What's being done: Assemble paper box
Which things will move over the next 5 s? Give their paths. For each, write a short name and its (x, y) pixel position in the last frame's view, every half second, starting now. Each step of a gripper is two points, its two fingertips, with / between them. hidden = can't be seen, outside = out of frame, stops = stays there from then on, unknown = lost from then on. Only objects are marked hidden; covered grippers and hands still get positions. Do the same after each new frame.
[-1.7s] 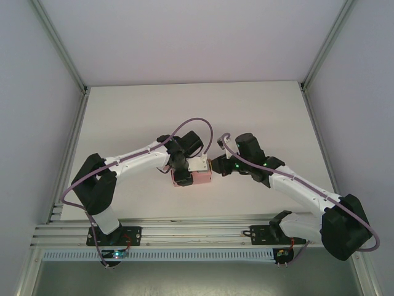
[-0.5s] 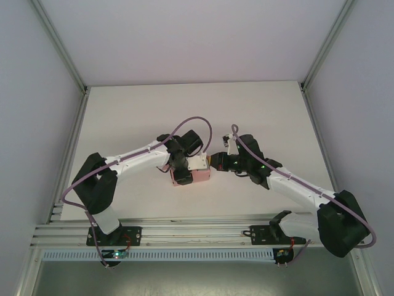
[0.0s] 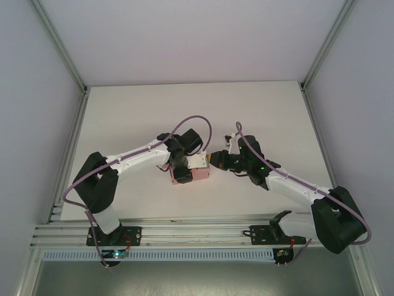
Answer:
pink paper box: (190, 170) (191, 170) (192, 168) (194, 168) stops
robot's left gripper: (187, 168)/(190, 178) (188, 168)/(190, 178) (192, 166)/(194, 176) (193, 166)/(195, 177) (193, 166)/(195, 176) (195, 165)/(197, 175) (195, 163)/(197, 173) (192, 161)/(195, 171) (195, 163)/(197, 173) stops
robot's right gripper: (206, 158)/(207, 158) (208, 160)/(209, 160) (210, 154)/(210, 154) (214, 158)/(214, 158) (212, 159)/(213, 159) (215, 162)/(216, 161) (214, 159)/(214, 159) (210, 155)/(210, 155) (215, 162)/(215, 162) (217, 163)/(218, 163) (213, 159)/(213, 159)

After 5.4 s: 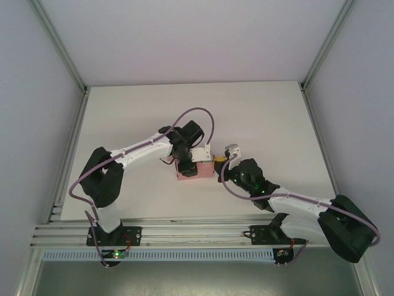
robot's right gripper: (213, 159)/(214, 159) (217, 162)/(219, 161) (213, 160)/(213, 160) (215, 162)/(215, 162) (213, 161)/(214, 160) (218, 163)/(224, 161) (216, 166)/(223, 164) (219, 158)/(227, 156) (220, 161)/(223, 160) (218, 160)/(222, 159) (218, 158)/(218, 158)

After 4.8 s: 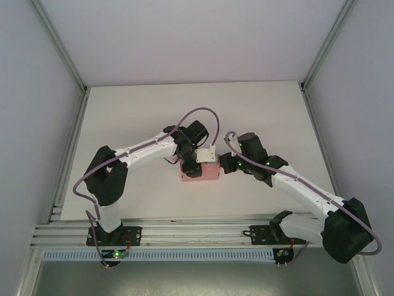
robot's left gripper: (200, 164)/(201, 174) (199, 164)/(200, 173) (198, 164)/(200, 173) (199, 163)/(200, 173) (198, 161)/(200, 173) (202, 150)/(209, 170) (186, 145)/(200, 163) (168, 152)/(179, 158) (175, 156)/(180, 159) (172, 157)/(179, 161) (176, 161)/(176, 161)
robot's right gripper: (219, 158)/(219, 158) (217, 159)/(217, 159) (216, 159)/(216, 159) (217, 162)/(217, 162) (215, 160)/(215, 160) (216, 162)/(216, 162) (215, 161)/(215, 161) (213, 160)/(213, 160) stops

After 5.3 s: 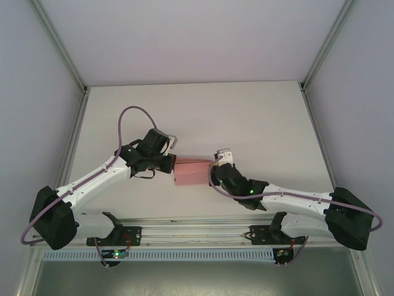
pink paper box: (192, 171) (192, 171) (192, 171) (195, 172) (200, 172) (209, 173) (211, 173) (213, 173) (213, 173) (213, 173) (214, 178)
robot's left gripper: (175, 162)/(175, 162) (177, 164)/(177, 164) (177, 162)/(177, 162) (178, 166)/(178, 166) (184, 169)/(184, 169) (192, 167)/(192, 167) (194, 168)/(194, 168) (195, 168)/(195, 168) (196, 167)/(196, 167) (195, 167)/(197, 168) (184, 171)/(203, 181)
robot's right gripper: (211, 165)/(211, 165) (212, 166)/(212, 166) (211, 166)/(211, 166) (212, 166)/(212, 166) (218, 168)/(218, 168) (216, 172)/(227, 170) (223, 170)/(240, 168) (228, 156)/(245, 158) (227, 163)/(241, 166) (228, 163)/(237, 168) (230, 165)/(239, 169)

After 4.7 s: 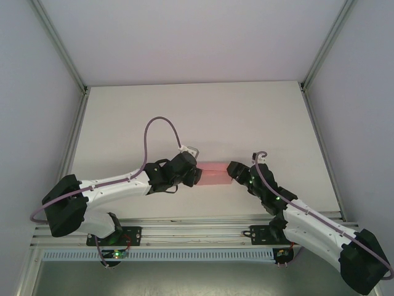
pink paper box: (214, 173) (214, 180) (212, 182) (211, 181) (211, 181) (212, 179) (216, 176) (217, 175) (217, 175) (215, 176) (213, 177)
robot's left gripper: (190, 169)/(200, 173) (185, 175)/(204, 186) (188, 180)/(206, 192) (176, 172)/(196, 172) (187, 181)/(199, 180) (195, 182)/(199, 181) (200, 175)/(203, 174) (200, 174)/(203, 174) (200, 173)/(203, 173) (197, 170)/(205, 171) (185, 165)/(203, 169)

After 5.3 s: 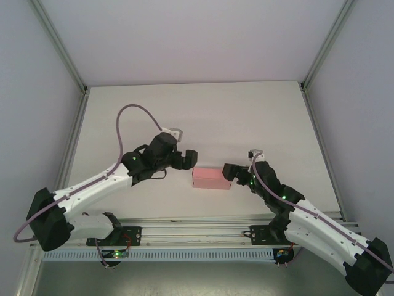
pink paper box: (212, 178) (212, 178) (212, 178) (209, 169) (205, 160) (201, 150) (200, 154) stops
robot's left gripper: (174, 150)/(195, 154) (136, 148)/(159, 145) (131, 153)/(154, 150) (131, 155)/(153, 152) (131, 156)/(153, 153) (130, 158)/(152, 154) (130, 158)/(152, 154) (130, 158)/(153, 154) (127, 155)/(150, 151) (107, 143)/(130, 138) (113, 146)/(133, 143)
robot's right gripper: (225, 165)/(244, 166) (204, 171)/(219, 154) (206, 186)/(210, 166) (210, 183)/(211, 174) (208, 167)/(209, 158) (200, 153)/(200, 145) (200, 162)/(200, 147) (198, 176)/(198, 153) (223, 131)/(245, 119) (253, 134)/(275, 133) (257, 134)/(278, 134)

